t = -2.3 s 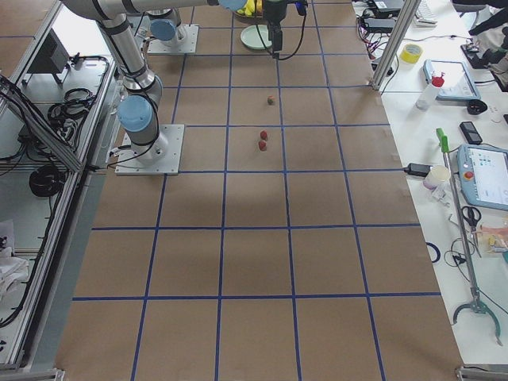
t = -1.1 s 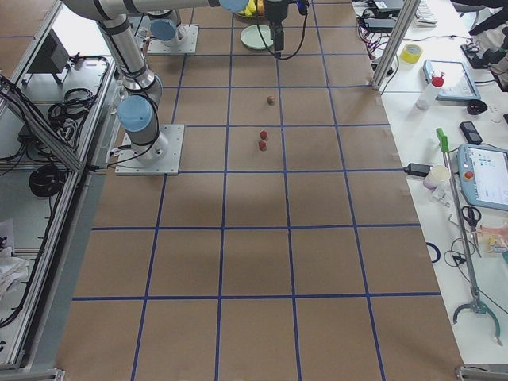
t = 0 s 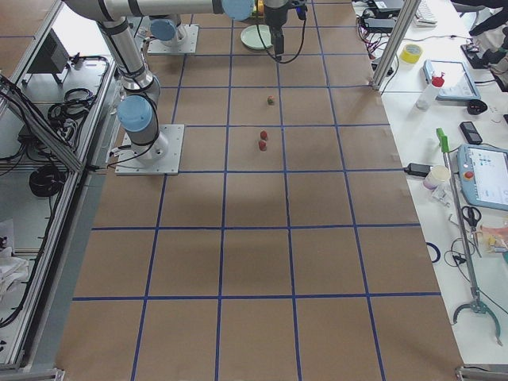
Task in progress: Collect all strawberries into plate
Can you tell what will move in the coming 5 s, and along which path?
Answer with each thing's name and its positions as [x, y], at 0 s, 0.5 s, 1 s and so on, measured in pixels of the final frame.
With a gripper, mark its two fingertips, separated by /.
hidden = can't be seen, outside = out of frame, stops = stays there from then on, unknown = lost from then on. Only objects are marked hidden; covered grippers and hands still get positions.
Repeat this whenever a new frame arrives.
red strawberry: [271, 100] [271, 100] [271, 100] [271, 100] [272, 96] [273, 92] [271, 87] [265, 79] [259, 71] hidden hidden
robot's right gripper: [276, 51]/[279, 66] [274, 67]/[275, 81] [274, 83]/[274, 96] [271, 92]/[271, 104] [271, 97]/[270, 105] [273, 95]/[273, 100] [270, 73]/[270, 79] [260, 66]/[259, 71] [263, 58]/[262, 71] [277, 80]/[277, 94] [270, 111]/[269, 126]

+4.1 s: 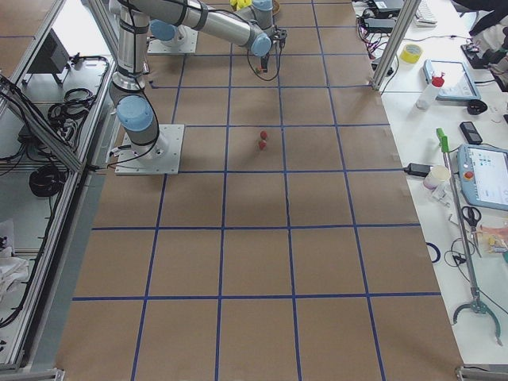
red strawberry: [264, 136] [264, 136] [264, 136] [264, 136] [265, 133] [267, 128] [265, 114] [259, 91] [254, 75] stops
robot's right gripper: [267, 60]/[266, 73] [277, 89]/[277, 103] [268, 114]/[267, 129] [267, 121]/[265, 136] [264, 128]/[263, 137] [264, 131]/[264, 136] [272, 95]/[271, 100] [259, 71]/[258, 76] [254, 72]/[252, 78] [266, 69]/[265, 83] [276, 103]/[275, 118]

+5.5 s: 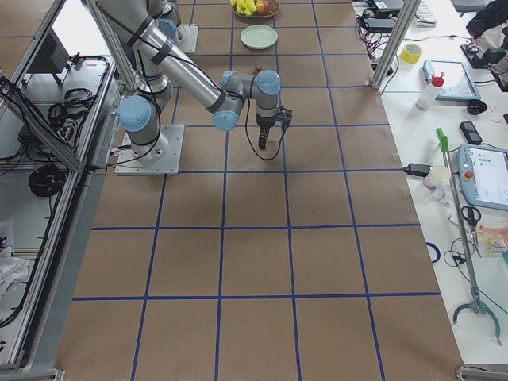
red strawberry: [262, 145] [265, 140] [268, 135] [268, 120] [263, 75] [261, 71] [264, 74] [267, 79] stops
robot's left gripper: outside outside outside outside outside outside outside outside outside outside [260, 13]/[268, 22]
robot's right gripper: [267, 131]/[264, 147] [264, 137]/[261, 151] [267, 140]/[265, 146] [275, 103]/[274, 109] [265, 69]/[263, 74] [263, 67]/[260, 72] [262, 69]/[259, 74] [267, 58]/[262, 71] [273, 73]/[268, 86] [281, 65]/[280, 80] [280, 28]/[280, 46]

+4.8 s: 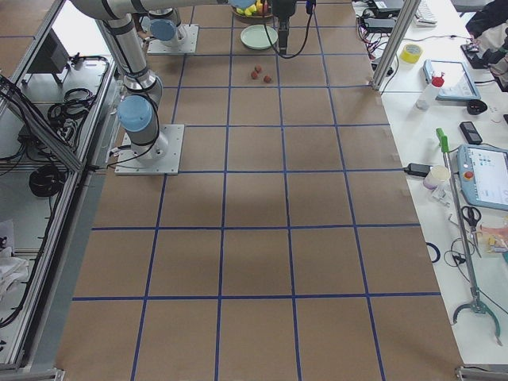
red strawberry: [258, 69] [258, 69] [258, 69] [258, 69] [258, 69] [259, 64] [263, 50] [266, 36] [264, 32] stops
robot's left gripper: [261, 3]/[267, 12] [256, 26]/[266, 34] [254, 45]/[266, 53] [253, 59]/[265, 66] [251, 64]/[262, 72] [253, 69]/[258, 73] [258, 61]/[262, 64] [264, 36]/[267, 40] [256, 28]/[259, 32] [253, 27]/[255, 31] [254, 24]/[258, 33]
robot's right gripper: [284, 38]/[284, 55] [275, 24]/[275, 42] [273, 34]/[274, 52] [274, 46]/[277, 62] stops

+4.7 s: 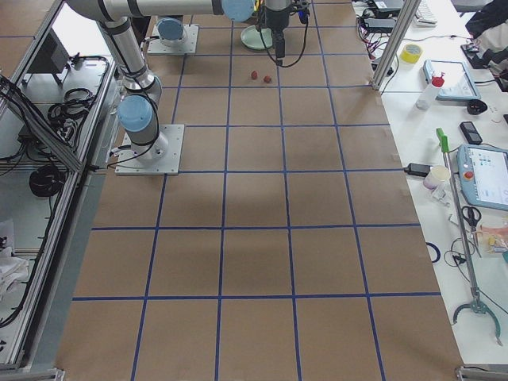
red strawberry: [268, 79] [268, 79] [268, 79] [268, 79] [268, 79] [268, 79] [268, 79] hidden hidden hidden [260, 39]
robot's left gripper: [254, 28]/[256, 32] [256, 22]/[260, 33] [268, 28]/[273, 38] [274, 46]/[278, 54] [271, 67]/[273, 75] [268, 76]/[269, 84] [267, 81]/[267, 84] [270, 76]/[270, 79] [276, 46]/[277, 49] [266, 33]/[267, 37] [260, 33]/[262, 37]

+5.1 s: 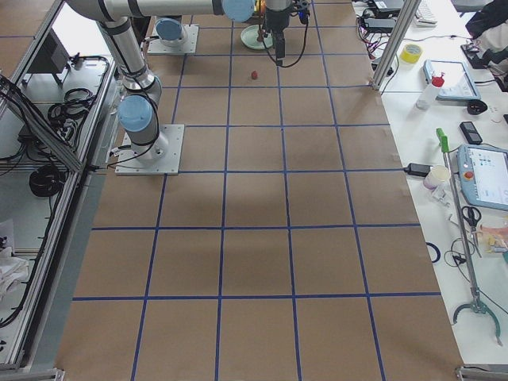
red strawberry: [254, 75] [254, 75] [254, 75] [254, 75] [254, 75] [254, 75] [254, 75] [255, 75] hidden [264, 32] [264, 33]
robot's left gripper: [260, 32]/[262, 38] [262, 28]/[265, 38] [260, 44]/[265, 54] [253, 60]/[259, 70] [250, 69]/[255, 79] [250, 73]/[254, 81] [251, 75]/[254, 81] [254, 75]/[256, 78] [267, 52]/[269, 55] [265, 32]/[266, 36] [259, 32]/[261, 36]

